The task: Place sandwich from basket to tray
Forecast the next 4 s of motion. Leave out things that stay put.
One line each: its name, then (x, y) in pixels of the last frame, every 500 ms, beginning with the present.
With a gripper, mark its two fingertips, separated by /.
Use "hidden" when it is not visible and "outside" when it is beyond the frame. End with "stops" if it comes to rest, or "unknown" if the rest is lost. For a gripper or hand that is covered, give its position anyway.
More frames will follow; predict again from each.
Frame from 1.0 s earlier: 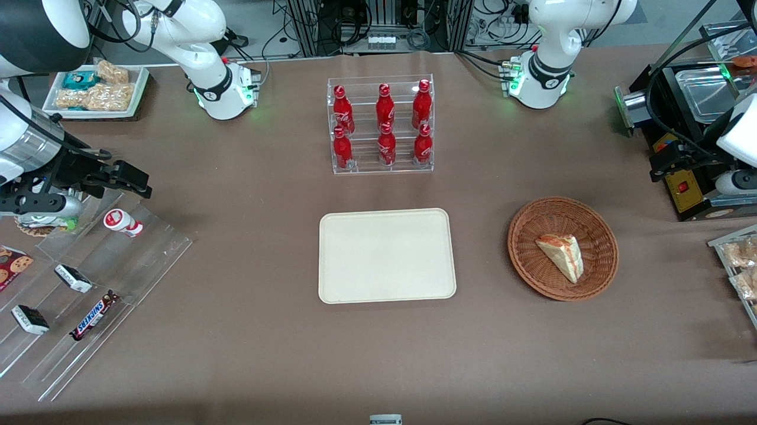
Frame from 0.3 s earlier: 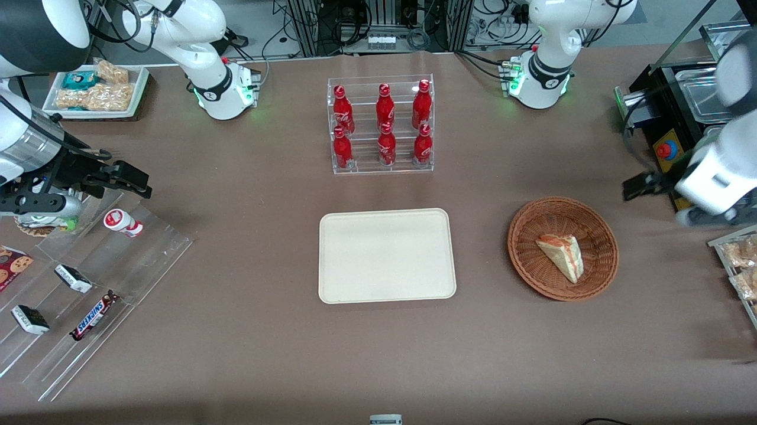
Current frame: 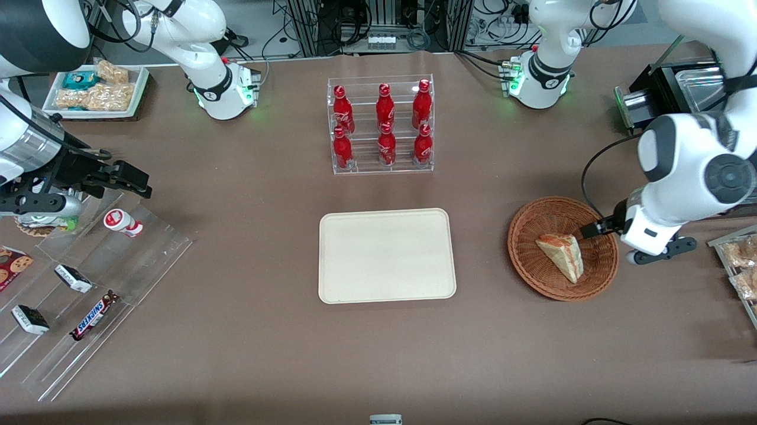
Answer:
wedge sandwich: (563, 255) (563, 255) (562, 255) (536, 252) (421, 253) (395, 256) stops
gripper: (587, 234)/(621, 223) (560, 251)/(588, 235) (557, 254)/(571, 246) (534, 239)/(544, 235) (406, 231)/(412, 231) (384, 246)/(399, 246) (397, 254)/(433, 249) (539, 227)/(582, 208) (645, 172)/(692, 165)

